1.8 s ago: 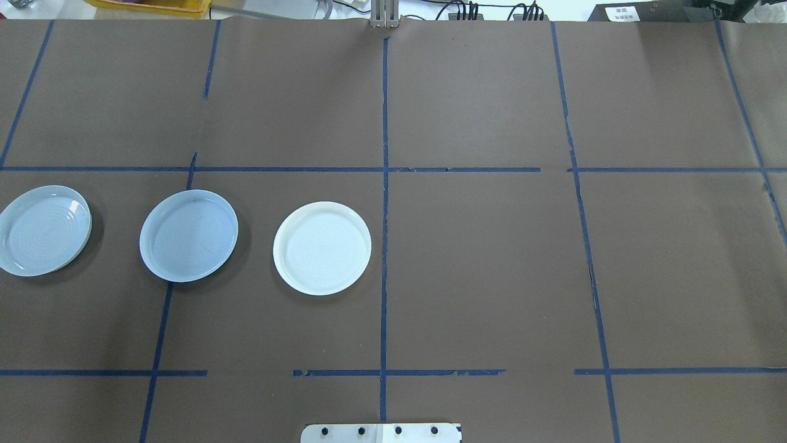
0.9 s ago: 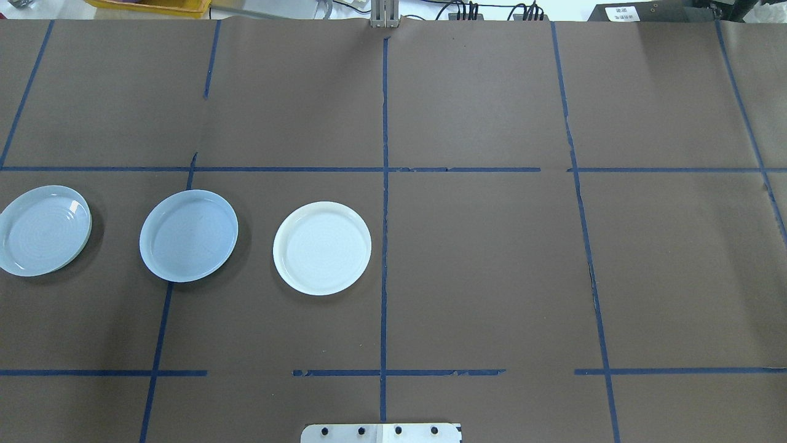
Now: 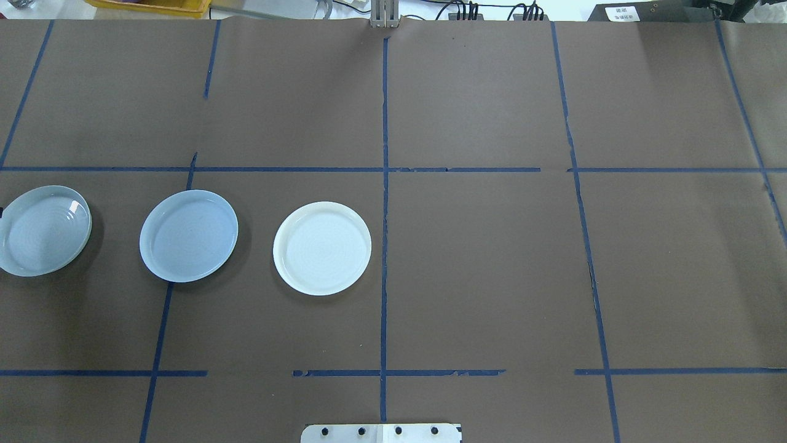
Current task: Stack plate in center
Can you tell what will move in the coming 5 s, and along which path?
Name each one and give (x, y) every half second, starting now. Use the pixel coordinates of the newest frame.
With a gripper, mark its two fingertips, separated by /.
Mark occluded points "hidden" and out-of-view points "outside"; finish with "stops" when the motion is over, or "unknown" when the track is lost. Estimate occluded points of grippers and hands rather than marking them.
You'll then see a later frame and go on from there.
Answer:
light blue plate: (43, 230) (43, 230) (46, 231) (53, 235) (67, 235) (111, 217) (159, 210) (175, 225) (185, 234) stops
black robot gripper: outside (18, 225)/(0, 236) (14, 231)/(3, 237) (15, 236)/(10, 238) (27, 235)/(22, 237) (69, 222)/(65, 225) (116, 220)/(112, 223) (132, 232)/(128, 236) (152, 233)/(137, 242) (210, 213)/(175, 234) (274, 221)/(236, 245)

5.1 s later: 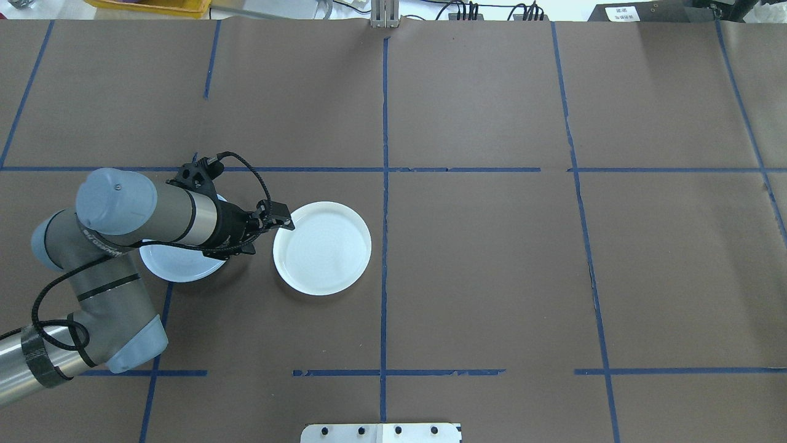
white plate: (322, 249) (322, 249) (322, 249) (322, 249) (319, 246) (239, 219) (175, 229) (183, 233) stops
black robot gripper: (293, 225)/(255, 250) (302, 243)/(268, 263) (297, 253)/(276, 266) (290, 263)/(283, 267) (275, 260)/(270, 264) (192, 225)/(187, 228) (129, 229)/(124, 233) (132, 227)/(108, 234) (106, 213)/(70, 222) (31, 186)/(0, 194) outside

